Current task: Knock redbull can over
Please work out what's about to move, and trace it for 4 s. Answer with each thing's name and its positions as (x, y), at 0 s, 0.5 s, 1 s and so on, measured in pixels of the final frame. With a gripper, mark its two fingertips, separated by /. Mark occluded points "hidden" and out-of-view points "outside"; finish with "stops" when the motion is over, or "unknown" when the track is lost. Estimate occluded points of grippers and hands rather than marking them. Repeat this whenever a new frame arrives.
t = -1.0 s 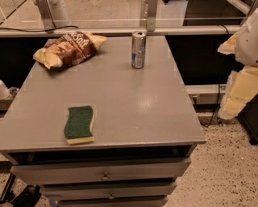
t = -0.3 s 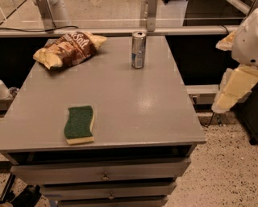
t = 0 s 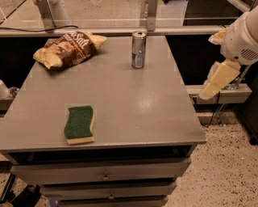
silver and blue Red Bull can: (139, 50) (139, 50) (139, 50) (139, 50) (139, 50) (133, 50) (110, 58) (96, 68) (97, 73)
robot gripper: (202, 97)/(210, 40) (187, 82)/(200, 35) (171, 73)/(186, 36) (155, 68)/(170, 38) (140, 66)/(154, 40) (126, 64)/(135, 38) (116, 62)/(121, 36) (117, 62)/(120, 36) (125, 60)/(129, 33)

